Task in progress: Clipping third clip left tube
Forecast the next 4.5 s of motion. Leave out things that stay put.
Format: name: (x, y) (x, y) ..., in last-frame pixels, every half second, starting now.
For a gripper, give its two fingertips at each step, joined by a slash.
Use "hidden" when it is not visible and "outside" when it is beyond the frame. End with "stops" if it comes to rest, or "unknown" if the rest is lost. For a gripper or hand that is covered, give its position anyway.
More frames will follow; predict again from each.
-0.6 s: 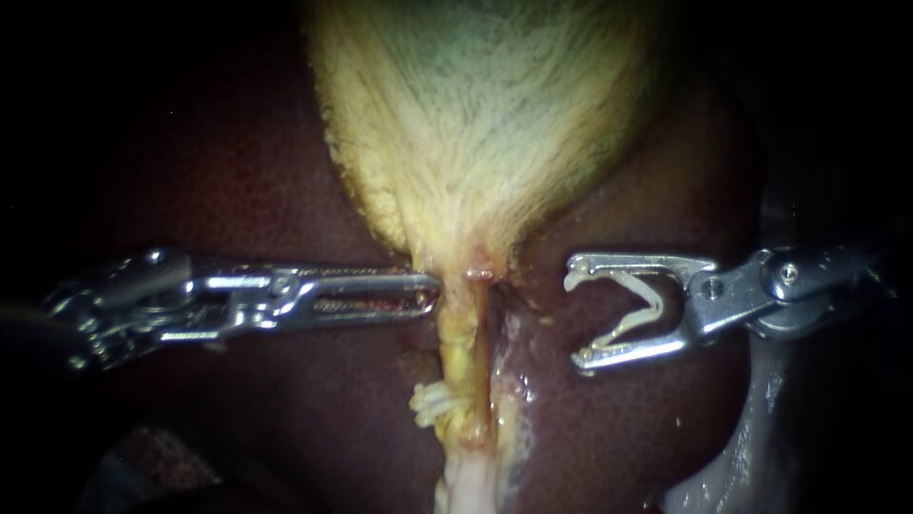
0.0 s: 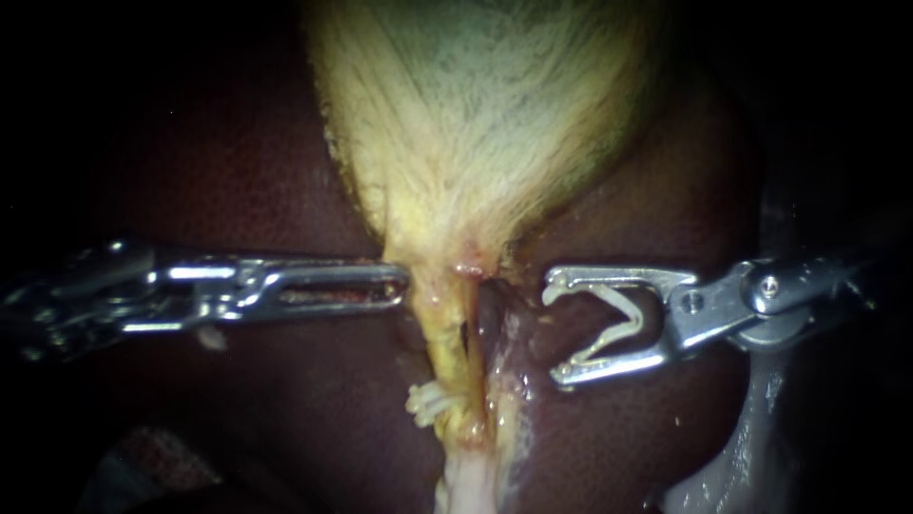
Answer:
white surgical clip: (598, 323) (530, 341) (462, 358) (442, 347) (421, 360) (398, 388) (398, 377) (394, 357) (395, 345) (391, 340)
yellow duct tube: (447, 351) (419, 351) (392, 350) (394, 357) (397, 363) (393, 370) (397, 365) (401, 357) stops
pair of white clips: (427, 401) (409, 404) (391, 407) (396, 412) (399, 418) (403, 428) (407, 424) (406, 412) stops
left gripper: (407, 280)/(405, 293) (366, 278)/(364, 291) (325, 277)/(324, 288) (331, 290)/(330, 303) (340, 297)/(338, 310) (345, 299)/(344, 312) (350, 301)/(349, 314) stops
right gripper: (548, 276)/(553, 381) (485, 298)/(483, 391) (422, 320)/(412, 401) (407, 307)/(397, 391) (388, 320)/(375, 403) (358, 354)/(359, 429) (352, 343)/(356, 416) (348, 326)/(349, 391) (350, 330)/(347, 374) (346, 338)/(343, 360)

